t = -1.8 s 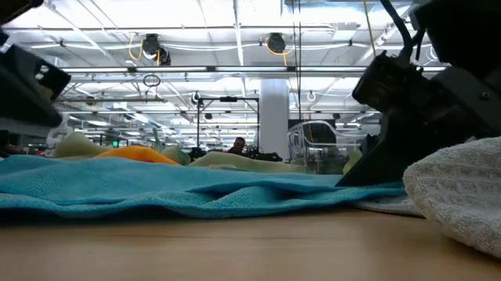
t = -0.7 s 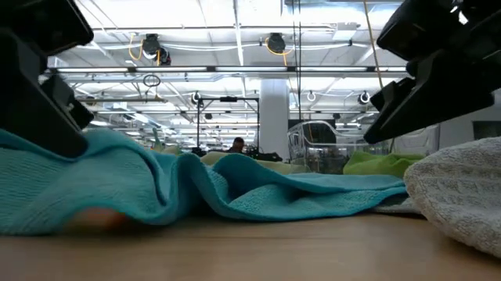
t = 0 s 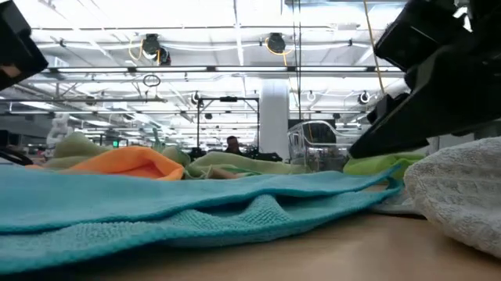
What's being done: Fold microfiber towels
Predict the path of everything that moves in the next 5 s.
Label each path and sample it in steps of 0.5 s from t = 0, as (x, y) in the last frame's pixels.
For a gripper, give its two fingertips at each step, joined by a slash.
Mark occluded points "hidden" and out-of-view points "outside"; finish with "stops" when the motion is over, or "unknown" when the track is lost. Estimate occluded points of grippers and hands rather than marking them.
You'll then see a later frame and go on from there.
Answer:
teal microfiber towel: (160, 209) (160, 209) (160, 209) (160, 209) (160, 209) (160, 209) (160, 209) (149, 205) stops
robot's left gripper: (17, 58)/outside outside outside outside outside outside (1, 64)/(1, 64) (13, 53)/(13, 52) (45, 76)/outside (13, 44)/(11, 43) (20, 65)/(19, 65)
robot's right gripper: (369, 144)/(354, 155) (345, 159)/(333, 166) (350, 164)/(338, 172) (347, 161)/(333, 168) (327, 144)/(317, 153) (92, 29)/(121, 57) outside/(30, 108) (11, 104)/(14, 105) (15, 109)/(16, 109) (72, 108)/(87, 114) (346, 129)/(321, 125)

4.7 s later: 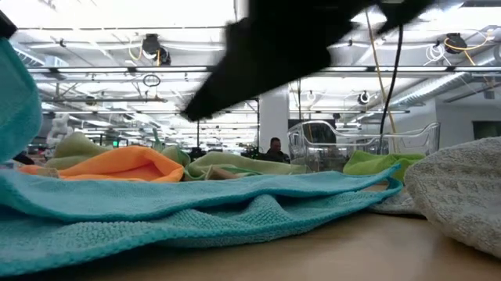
teal microfiber towel: (149, 201) (147, 200) (146, 199) (146, 194) (153, 175) (160, 156) (180, 137) (222, 116) (314, 85) (268, 152) (192, 129)
robot's left gripper: (10, 34)/(8, 33) (29, 73)/(28, 73) (31, 74)/(31, 74) (35, 75)/(34, 75) (56, 69)/(55, 69) (110, 2)/(109, 2) outside outside outside (164, 55)/(164, 55) outside
robot's right gripper: (195, 114)/(194, 115) (402, 165)/(376, 158) (395, 170)/(368, 158) (394, 181)/(380, 175) (373, 170)/(372, 170) (341, 72)/(341, 72) (332, 87)/(332, 87) (339, 37)/(339, 37) outside (350, 63)/(350, 63) (347, 36)/(347, 36)

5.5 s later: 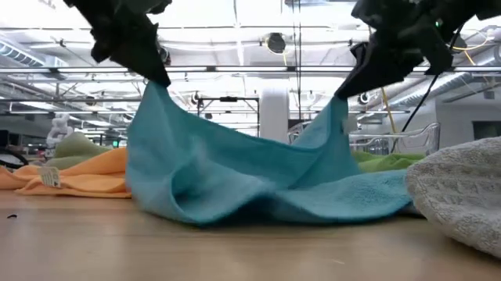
teal microfiber towel: (257, 172) (223, 165) (225, 164) (223, 173) (215, 186) (215, 187) (215, 187) (215, 187) (213, 187) (192, 186) (188, 187)
robot's left gripper: (168, 84)/(168, 84) (113, 67)/(113, 67) (129, 88)/(129, 88) (125, 101)/(125, 102) (140, 88)/(140, 88) (176, 118)/(176, 117) (201, 131)/(205, 119) (174, 151)/(188, 136) (162, 137)/(162, 136) (28, 125)/(27, 122) outside
robot's right gripper: (337, 97)/(337, 97) (331, 75)/(331, 75) (320, 89)/(320, 89) (327, 104)/(327, 103) (321, 96)/(321, 95) (325, 93)/(323, 94) (328, 92)/(325, 93) (328, 92)/(325, 93) (328, 92)/(325, 93) (339, 85)/(334, 88) (350, 123)/(343, 122)

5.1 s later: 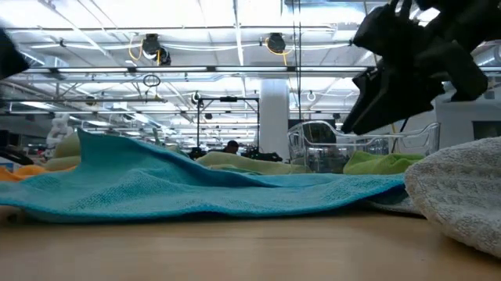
teal microfiber towel: (188, 187) (188, 187) (188, 187) (188, 187) (188, 187) (188, 187) (188, 187) (186, 183) (180, 171) (174, 159) (171, 164)
robot's left gripper: outside (99, 107)/(94, 118) (90, 136)/(85, 145) (93, 143)/(92, 144) (91, 145)/(91, 145) (90, 145)/(90, 146) (90, 146)/(89, 146) (90, 143)/(89, 143) (92, 108)/(92, 108) (57, 65)/(56, 65) outside
robot's right gripper: (352, 132)/(344, 131) (352, 138)/(345, 136) (352, 139)/(345, 136) (355, 169)/(345, 160) (360, 178)/(348, 167) (357, 182)/(345, 171) (357, 186)/(351, 181) (344, 167)/(344, 166) (360, 132)/(360, 132) (402, 119)/(401, 119) (433, 143)/(432, 143)

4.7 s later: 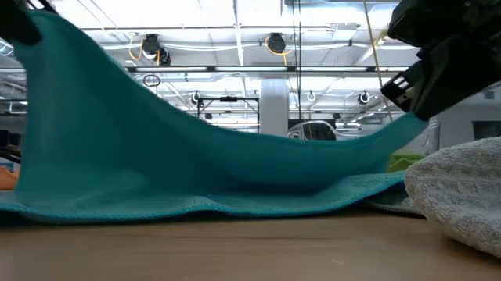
teal microfiber towel: (172, 155) (170, 170) (168, 183) (178, 192) (180, 194) (177, 195) (173, 196) stops
robot's left gripper: (34, 43)/(32, 42) outside outside outside (54, 104)/(5, 91) outside outside outside (35, 77)/(0, 66) (19, 158)/outside outside
robot's right gripper: (416, 118)/(415, 118) (452, 157)/(451, 158) (478, 155)/(458, 162) (453, 107)/(426, 121) (365, 103)/(352, 113) (347, 118)/(334, 125) (348, 120)/(334, 127) (344, 123)/(333, 130) (320, 134)/(316, 142) (301, 136)/(299, 145) (293, 127)/(290, 136)

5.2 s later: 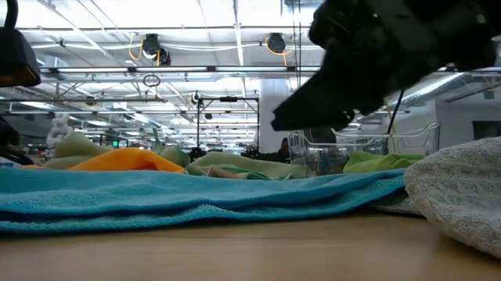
teal microfiber towel: (171, 198) (164, 203) (162, 205) (160, 207) (160, 208) (160, 208) (160, 208) (180, 183) (212, 142) (244, 101) (272, 101)
robot's left gripper: outside outside outside outside outside outside outside outside (75, 42)/(65, 17) (146, 38)/(148, 6) (218, 53)/(223, 31)
robot's right gripper: (273, 119)/(273, 127) (248, 113)/(252, 120) (284, 112)/(285, 123) (190, 54)/(195, 88) (31, 70)/(58, 102) outside outside (21, 156)/(22, 157) (133, 45)/(133, 46) outside outside

